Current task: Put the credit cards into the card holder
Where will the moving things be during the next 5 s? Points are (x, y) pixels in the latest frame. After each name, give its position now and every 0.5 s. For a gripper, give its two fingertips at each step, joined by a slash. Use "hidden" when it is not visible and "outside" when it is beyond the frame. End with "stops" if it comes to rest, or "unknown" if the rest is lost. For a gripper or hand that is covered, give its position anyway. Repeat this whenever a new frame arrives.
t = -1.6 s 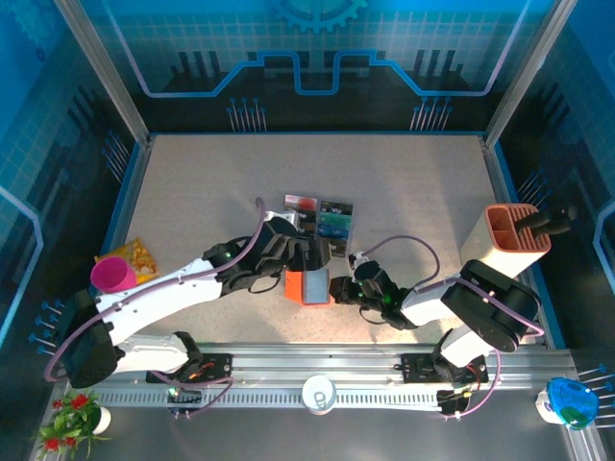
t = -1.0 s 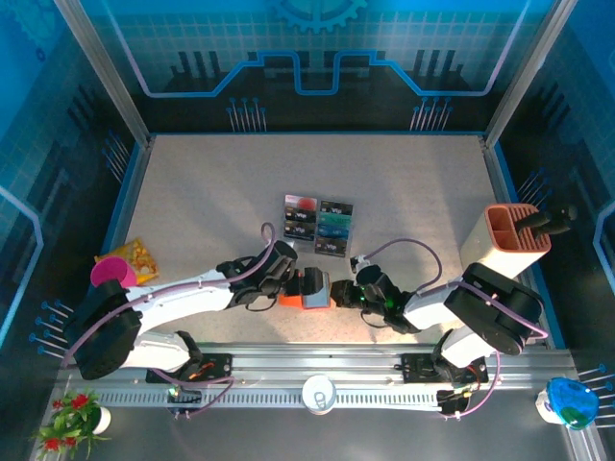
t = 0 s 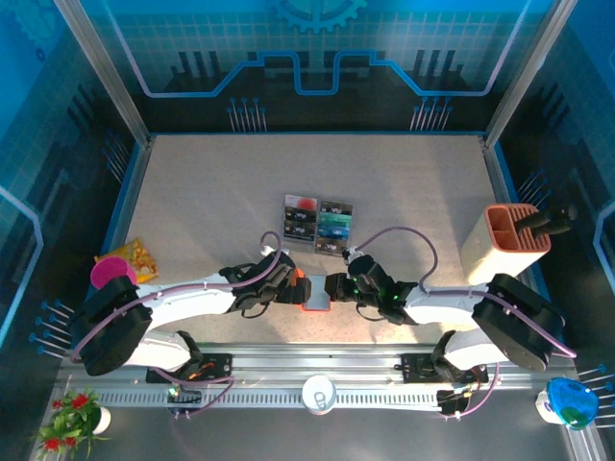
robot's left gripper: (272, 285)/(304, 288) (288, 261)/(318, 262) (314, 270)/(341, 265) (298, 285)/(325, 281) (288, 287)/(316, 287) (283, 287)/(313, 290) (281, 287)/(311, 291) (280, 285)/(310, 291) stops

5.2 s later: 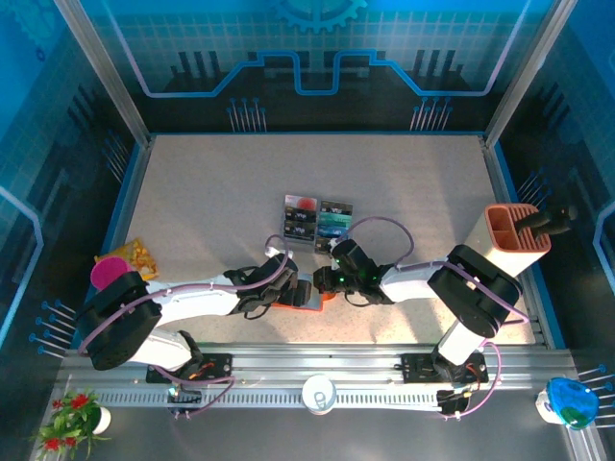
robot's left gripper: (274, 284)/(304, 289) (275, 285)/(292, 288) (275, 285)/(292, 288) (269, 285)/(296, 289) (268, 286)/(298, 291) (275, 284)/(294, 288) (275, 284)/(294, 287) (275, 284)/(293, 287) (275, 284)/(294, 287) (266, 284)/(295, 288) (255, 283)/(286, 286)
robot's right gripper: (315, 279)/(315, 279) (314, 280)/(316, 280) (309, 278)/(318, 278) (314, 280)/(315, 281) (309, 281)/(310, 281) (304, 280)/(312, 280) (302, 277)/(315, 277) (304, 275)/(320, 275) (303, 279)/(314, 280) (296, 274)/(307, 275) (283, 271)/(297, 272)

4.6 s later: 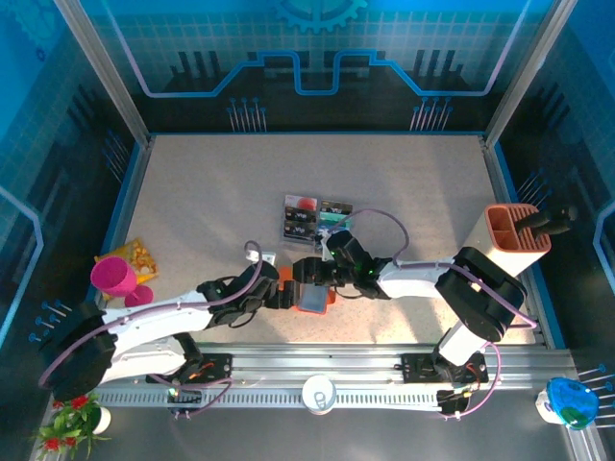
robot's left gripper: (263, 284)/(294, 288) (252, 283)/(284, 286) (251, 287)/(283, 291) stops
robot's right gripper: (293, 273)/(305, 274) (281, 272)/(295, 273) (280, 276)/(294, 278) (279, 275)/(293, 277) (295, 241)/(310, 241) (314, 231)/(328, 223) (302, 249)/(311, 238) (296, 248)/(304, 237) (296, 249)/(301, 242) (298, 243)/(298, 243) (293, 235)/(293, 234)

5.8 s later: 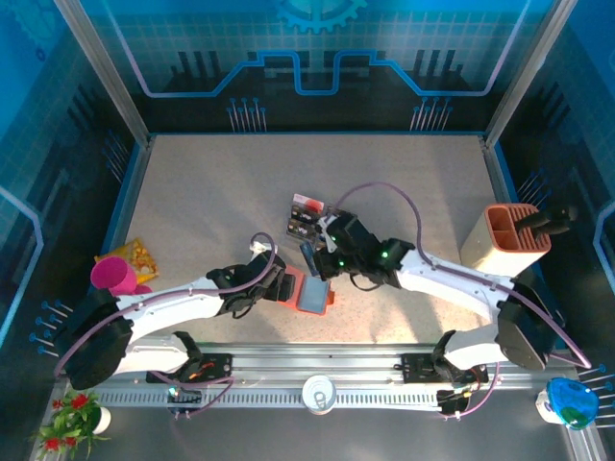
blue credit card: (309, 258) (306, 274) (304, 276) (304, 279) (303, 282) (301, 286) (300, 290) (299, 292) (298, 293) (293, 294) (291, 296)
robot's left gripper: (253, 274)/(286, 281) (246, 284)/(279, 287) (243, 291)/(277, 291) (243, 291)/(276, 292) (243, 292)/(276, 292) (243, 292)/(276, 292) (243, 292)/(276, 292) (243, 291)/(276, 292) (243, 291)/(276, 292) (243, 291)/(276, 292) (240, 290)/(273, 286)
robot's right gripper: (317, 259)/(317, 259) (313, 276)/(314, 276) (311, 276)/(312, 276) (313, 281)/(314, 281) (311, 282)/(312, 283) (309, 287)/(310, 287) (311, 293)/(311, 293) (305, 294)/(306, 294) (308, 296)/(308, 296) (301, 295)/(302, 296) (296, 296)/(302, 297)

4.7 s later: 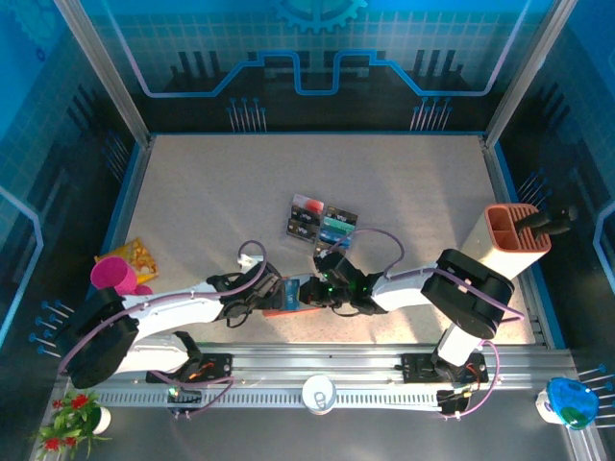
blue credit card: (290, 295) (291, 296) (289, 297) (287, 297) (284, 298) (282, 298) stops
robot's left gripper: (243, 291)/(276, 292) (232, 299)/(265, 293) (230, 300)/(264, 294) (233, 297)/(267, 294) (236, 293)/(269, 290) (231, 295)/(264, 288) (230, 301)/(263, 294) (229, 301)/(263, 294) (230, 300)/(263, 294) (235, 293)/(268, 287) (248, 277)/(282, 275)
robot's right gripper: (300, 296)/(301, 296) (296, 296)/(305, 297) (302, 290)/(306, 289) (300, 291)/(301, 291) (289, 290)/(290, 290) (287, 289)/(288, 289) (294, 293)/(295, 293) (286, 300)/(287, 300) (298, 293)/(309, 289) (317, 297)/(332, 292) (326, 291)/(327, 291)

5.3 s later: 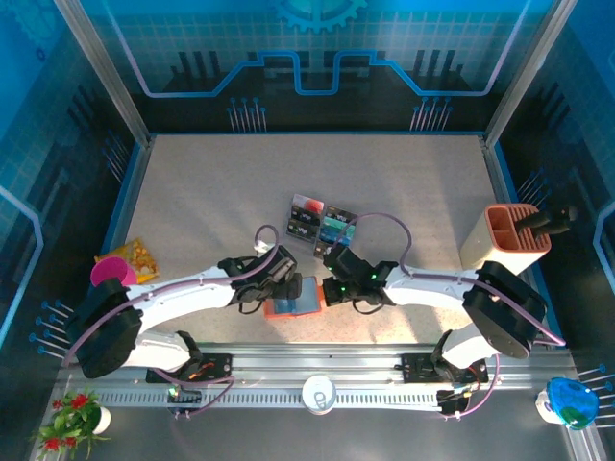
robot's left gripper: (259, 282)/(293, 284) (266, 287)/(300, 292) (264, 287)/(298, 293) (261, 288)/(294, 292) (257, 287)/(290, 291) (258, 281)/(292, 284) (268, 283)/(302, 288) (268, 286)/(302, 291) (271, 287)/(304, 291) (270, 290)/(301, 295) (270, 290)/(299, 294)
robot's right gripper: (328, 290)/(329, 290) (331, 293)/(332, 293) (336, 294)/(337, 294) (338, 293)/(338, 293) (339, 294)/(340, 294) (334, 286)/(338, 285) (326, 286)/(326, 285) (322, 288)/(323, 288) (316, 290)/(316, 290) (315, 289)/(317, 288) (312, 286)/(320, 285)

